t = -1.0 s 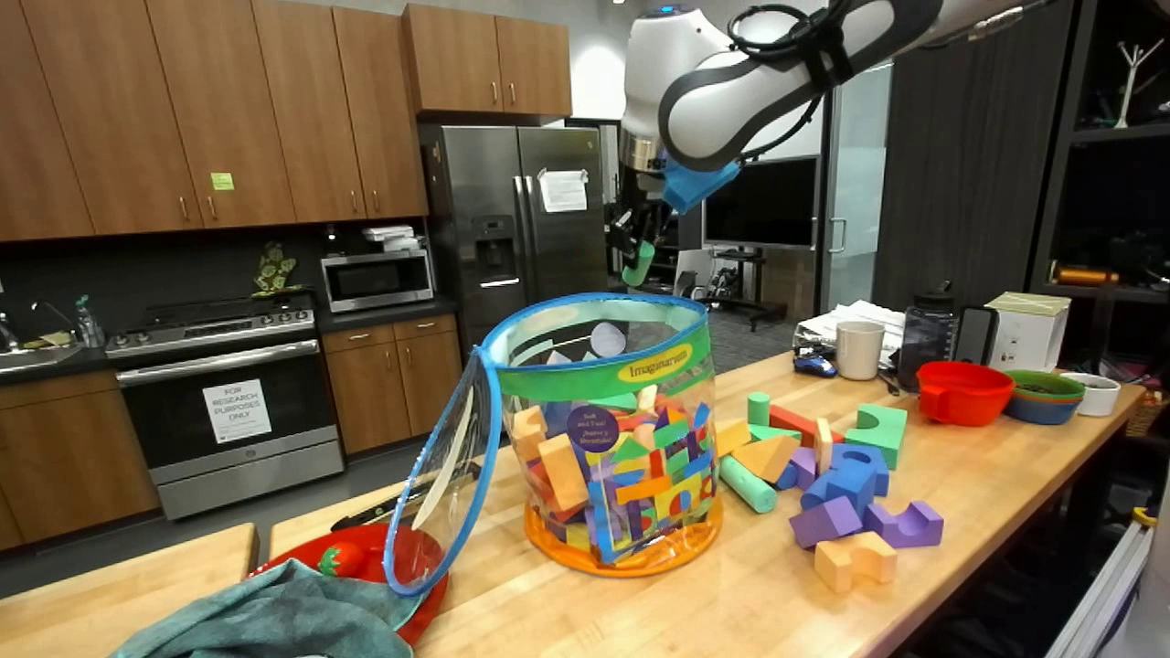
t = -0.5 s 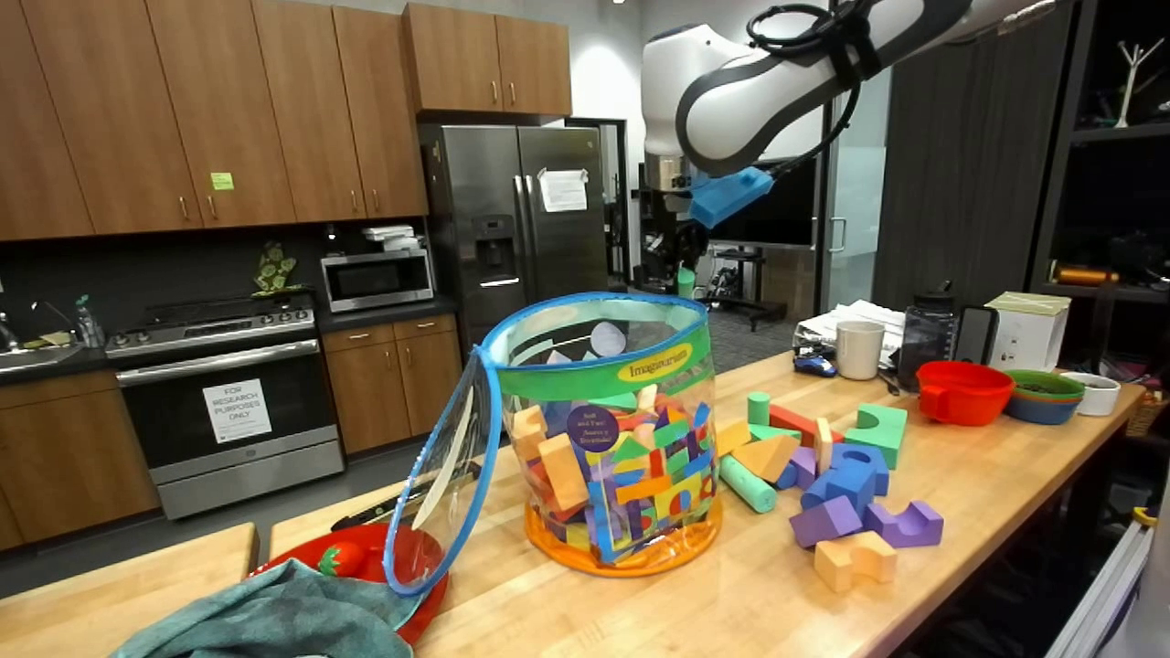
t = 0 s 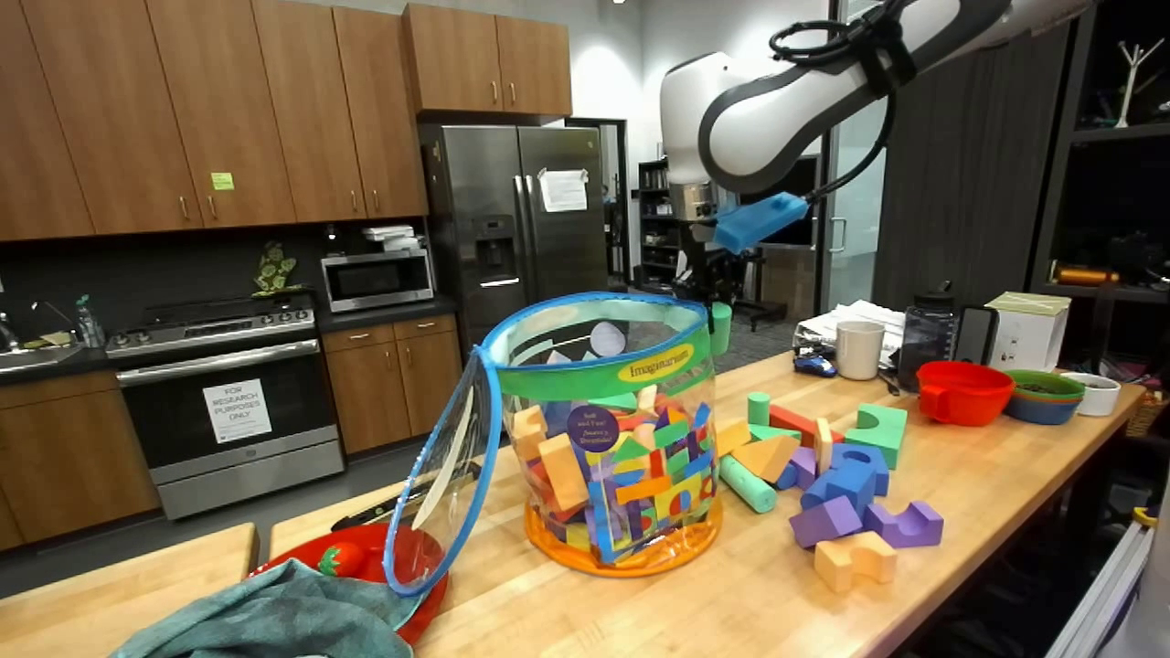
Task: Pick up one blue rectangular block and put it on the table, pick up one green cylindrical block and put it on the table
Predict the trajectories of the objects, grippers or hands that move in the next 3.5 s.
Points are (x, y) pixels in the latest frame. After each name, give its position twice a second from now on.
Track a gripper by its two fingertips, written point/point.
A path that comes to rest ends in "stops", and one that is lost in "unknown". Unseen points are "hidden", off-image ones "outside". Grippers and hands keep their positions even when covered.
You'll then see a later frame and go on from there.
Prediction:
green cylindrical block: (720, 327) (751, 360) (773, 395) (781, 414) (786, 424) (777, 449) (768, 473) (732, 564)
gripper: (725, 320)/(709, 331) (764, 356)/(746, 367) (780, 386)/(761, 397) (789, 405)/(770, 417) (795, 414)/(774, 425) (786, 419)/(766, 430) (782, 422)/(757, 437) (781, 405)/(734, 431)

